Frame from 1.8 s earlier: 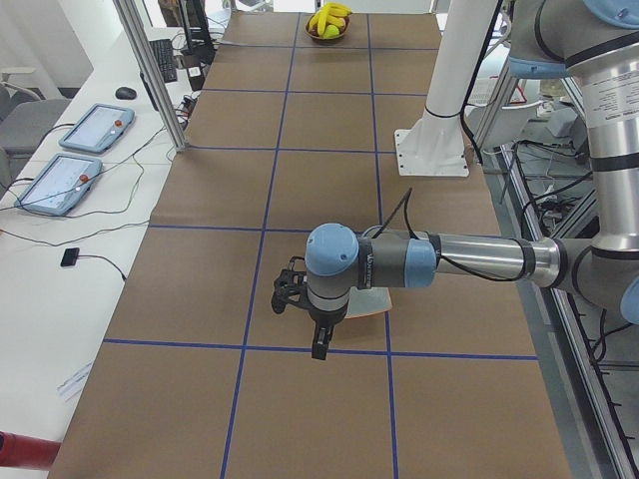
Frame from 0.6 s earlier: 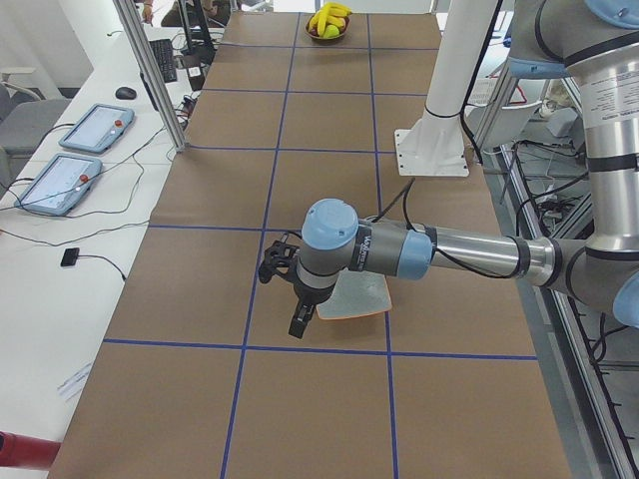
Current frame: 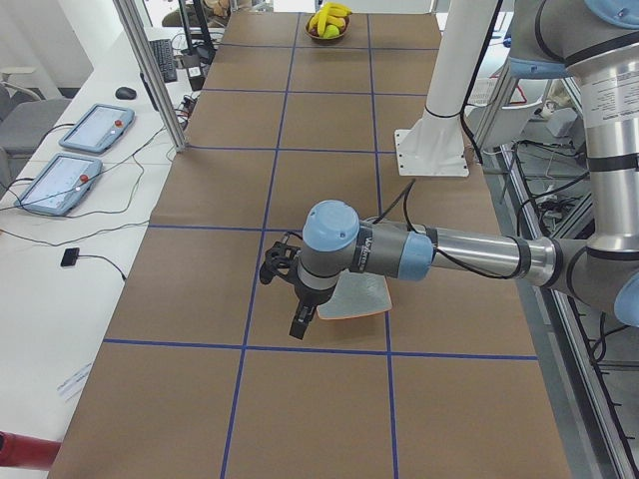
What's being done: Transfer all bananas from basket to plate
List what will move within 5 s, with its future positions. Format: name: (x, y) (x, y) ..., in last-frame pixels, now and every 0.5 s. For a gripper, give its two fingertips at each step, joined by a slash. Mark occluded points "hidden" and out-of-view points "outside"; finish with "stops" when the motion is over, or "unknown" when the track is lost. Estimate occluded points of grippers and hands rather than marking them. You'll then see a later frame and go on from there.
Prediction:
yellow banana: (323, 18) (323, 18) (321, 18) (320, 18) (317, 17) (308, 9) (293, 6) (280, 7) (274, 27) (276, 47) (281, 64)
robot's left gripper: (298, 333)/(313, 300) (299, 334)/(314, 300) (299, 333)/(314, 300) (299, 333)/(314, 299) (299, 333)/(314, 299) (298, 332)/(313, 298) (276, 316)/(296, 286) (257, 293)/(279, 265) (249, 252)/(270, 226) (256, 191)/(273, 167) (276, 140)/(287, 113)
robot's right gripper: (321, 6)/outside (331, 11)/(317, 5) (331, 16)/(317, 12) (327, 18)/(320, 16) (325, 16)/(318, 14) (315, 8)/(310, 5) (300, 3)/outside (285, 9)/(284, 5) (275, 29)/(276, 26) (273, 48)/(277, 47) (283, 67)/(286, 67)

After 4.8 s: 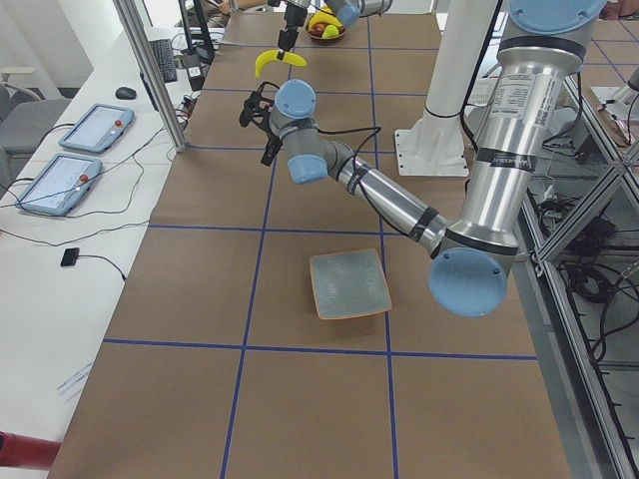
yellow banana: (280, 60) (284, 71) (289, 82) (293, 87) (295, 89) (297, 90) (297, 90) (299, 99) (301, 110) (309, 141) (324, 196)
robot's left gripper: (267, 158)/(280, 132) (288, 124)/(297, 97) (304, 116)/(313, 88) (316, 109)/(324, 81) (319, 106)/(327, 79) (320, 104)/(328, 78) (322, 102)/(327, 81) (323, 96)/(327, 85) (324, 103)/(327, 92) (333, 147)/(336, 136) (350, 209)/(354, 198)
robot's right gripper: (279, 60)/(283, 59) (288, 75)/(292, 76) (294, 80)/(300, 83) (295, 87)/(301, 90) (297, 87)/(303, 90) (301, 86)/(307, 90) (302, 85)/(308, 89) (300, 85)/(306, 89) (298, 71)/(308, 80) (293, 67)/(303, 70) (291, 57)/(298, 54)

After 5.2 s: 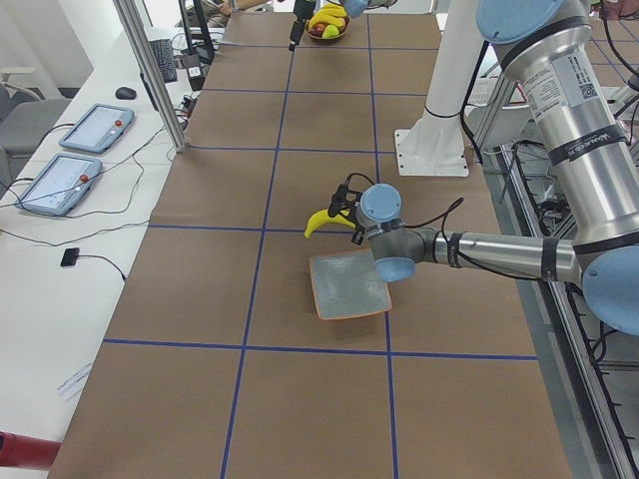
yellow banana: (330, 221) (337, 241) (343, 261) (349, 282) stops
robot's left gripper: (357, 231)/(362, 220) (358, 275)/(364, 265) (356, 288)/(366, 273) (349, 277)/(368, 253) (332, 261)/(351, 236) (330, 257)/(349, 233) (329, 255)/(349, 230) (326, 251)/(346, 227) (320, 245)/(341, 222) stops
robot's right gripper: (291, 51)/(295, 46) (292, 26)/(292, 17) (297, 9)/outside (303, 3)/outside (314, 5)/outside (319, 6)/outside (321, 2)/outside (324, 4)/outside (332, 9)/(337, 4) stops

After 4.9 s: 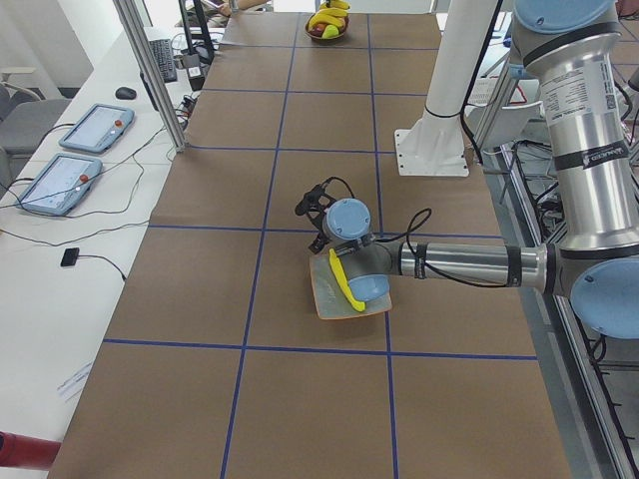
yellow banana: (334, 4) hidden hidden hidden hidden (272, 46) (280, 59) (289, 72) (297, 85) (299, 88) (301, 88)
robot's left gripper: (318, 243)/(339, 220) (318, 244)/(340, 221) (315, 243)/(335, 220) (299, 226)/(317, 201) (285, 193)/(300, 167) (280, 151)/(290, 123) (296, 116)/(304, 87) (308, 107)/(316, 79) (316, 103)/(325, 75) (320, 100)/(328, 73) (324, 95)/(331, 76)
robot's right gripper: (330, 8)/(333, 5) (322, 1)/outside outside outside (270, 15)/(277, 16) (267, 44)/(274, 46) (277, 61)/(284, 63) (287, 72)/(293, 74) (294, 79)/(301, 81) (298, 81)/(304, 83) (300, 80)/(306, 82)

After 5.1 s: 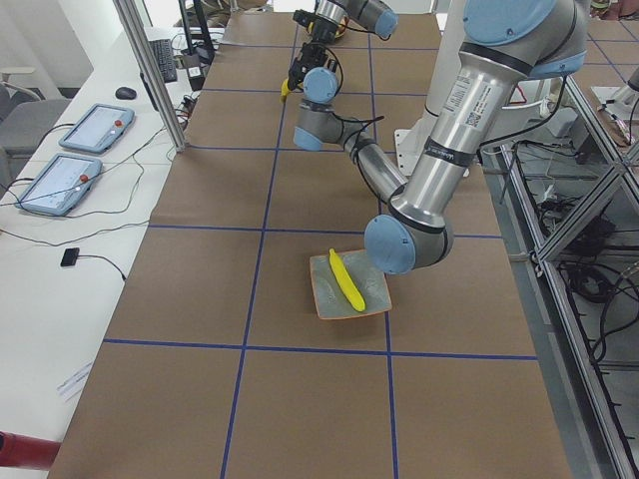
yellow banana: (302, 88) (302, 91) (307, 119) (317, 160) (326, 199) (338, 231) (350, 262) (358, 280) stops
robot's left gripper: (325, 93)/(330, 78) (326, 93)/(330, 81) (326, 120)/(330, 109) (331, 178)/(338, 169) (352, 228)/(363, 222) (363, 269)/(376, 266) (362, 290)/(375, 288) (350, 294)/(379, 289) (331, 272)/(359, 262) (313, 250)/(340, 237) (311, 245)/(337, 233)
robot's right gripper: (300, 80)/(306, 82) (297, 73)/(306, 77) (296, 60)/(304, 64) (289, 51)/(296, 50) (284, 35)/(289, 31) (279, 18)/(282, 13) (277, 7)/(280, 2) (279, 3)/outside outside (310, 5)/outside (321, 12)/(321, 5)

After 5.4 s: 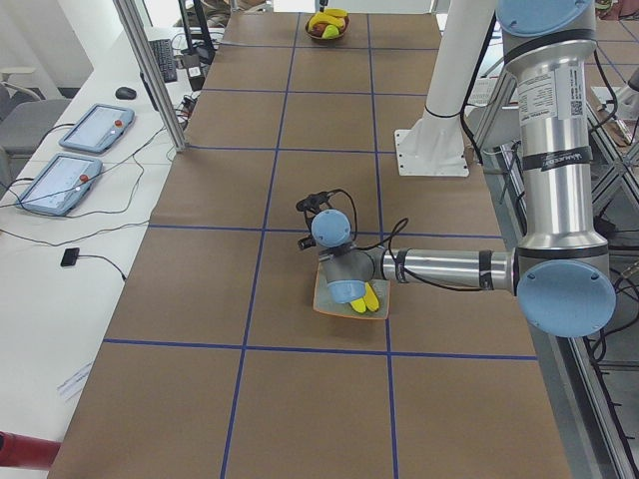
yellow banana: (332, 14) (331, 14) (330, 15) (329, 15) (328, 16) (325, 16) (322, 16) (303, 14) (278, 12) (268, 28) (259, 42)
robot's left gripper: (309, 243)/(336, 231) (309, 241)/(336, 230) (308, 239)/(335, 228) (305, 236)/(332, 225) (304, 235)/(331, 224) (304, 235)/(331, 224) (304, 237)/(330, 225) (299, 228)/(323, 212) (288, 195)/(305, 172) (280, 166)/(291, 140) (289, 141)/(294, 113)
robot's right gripper: (323, 13)/(326, 7) (325, 14)/(330, 9) (324, 20)/(330, 15) (326, 22)/(332, 17) (327, 24)/(331, 20) (326, 24)/(329, 21) (321, 21)/(324, 18) (307, 15)/(310, 13) (284, 13)/(288, 11) (270, 26)/(275, 26) (262, 45)/(267, 46)

